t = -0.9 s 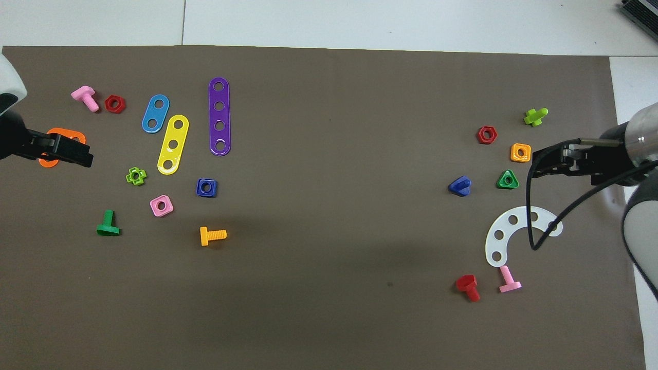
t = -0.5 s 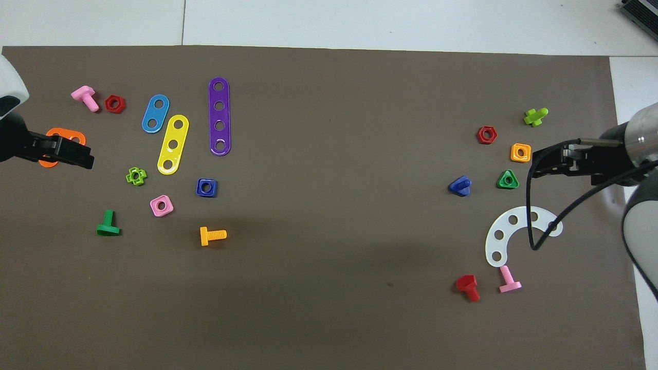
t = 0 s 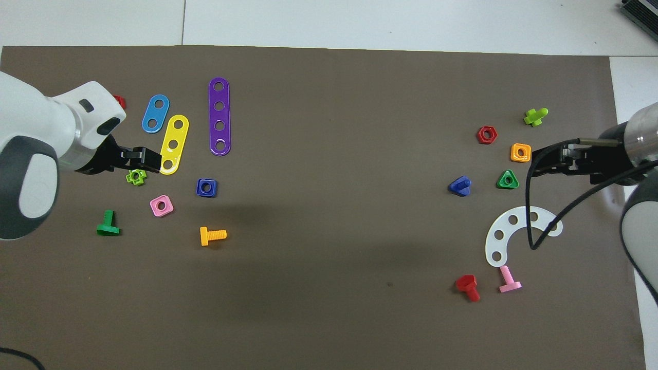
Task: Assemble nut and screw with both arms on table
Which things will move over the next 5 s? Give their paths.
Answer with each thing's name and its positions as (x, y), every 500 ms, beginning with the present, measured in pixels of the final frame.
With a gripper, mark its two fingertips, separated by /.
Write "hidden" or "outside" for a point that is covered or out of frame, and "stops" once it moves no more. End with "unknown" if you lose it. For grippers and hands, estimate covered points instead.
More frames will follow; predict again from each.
blue triangular-head screw: (461, 186) (461, 186) (461, 186) (461, 186) (461, 186) (459, 186) (417, 177) hidden hidden hidden (333, 189)
robot's left gripper: (153, 164)/(110, 163) (188, 179)/(153, 180) (209, 180)/(178, 181) (218, 182)/(190, 182) (215, 178)/(186, 179) (207, 172)/(178, 172) (194, 173)/(166, 172) (191, 174)/(163, 172) (209, 181)/(181, 176) (208, 190)/(182, 180) (211, 196)/(186, 185)
robot's right gripper: (592, 177)/(536, 170) (555, 170)/(507, 164) (516, 168)/(479, 166) (491, 178)/(460, 176) (478, 181)/(452, 180) (467, 180)/(460, 180) (425, 168)/(418, 167) (352, 174)/(345, 172) (342, 185)/(332, 182) (394, 161)/(357, 148) (508, 144)/(464, 131)

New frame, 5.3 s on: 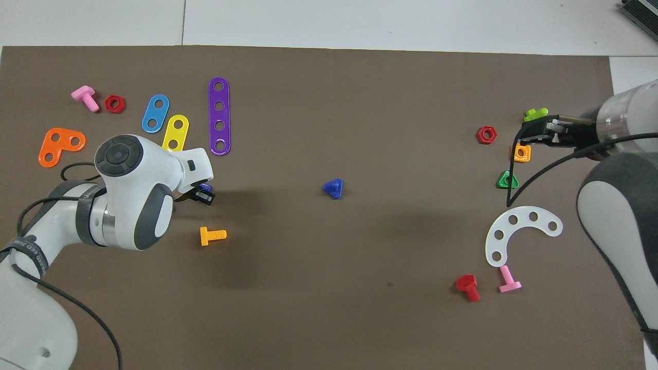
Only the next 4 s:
blue square nut: (204, 191) (227, 179) (305, 182) hidden hidden (334, 193) stops
robot's left gripper: (207, 194)/(191, 187) (229, 179)/(211, 177) (310, 181)/(291, 185) (345, 175)/(327, 179) (345, 178)/(326, 183) (344, 190)/(326, 193) (348, 178)/(318, 183) (278, 133)/(238, 143) (129, 150)/(78, 155)
robot's right gripper: (573, 150)/(524, 139) (607, 160)/(551, 151) (602, 171)/(545, 163) (601, 173)/(544, 166) (601, 173)/(544, 166) (601, 173)/(544, 166) (601, 172)/(544, 165) (604, 165)/(547, 157) (605, 165)/(548, 157)

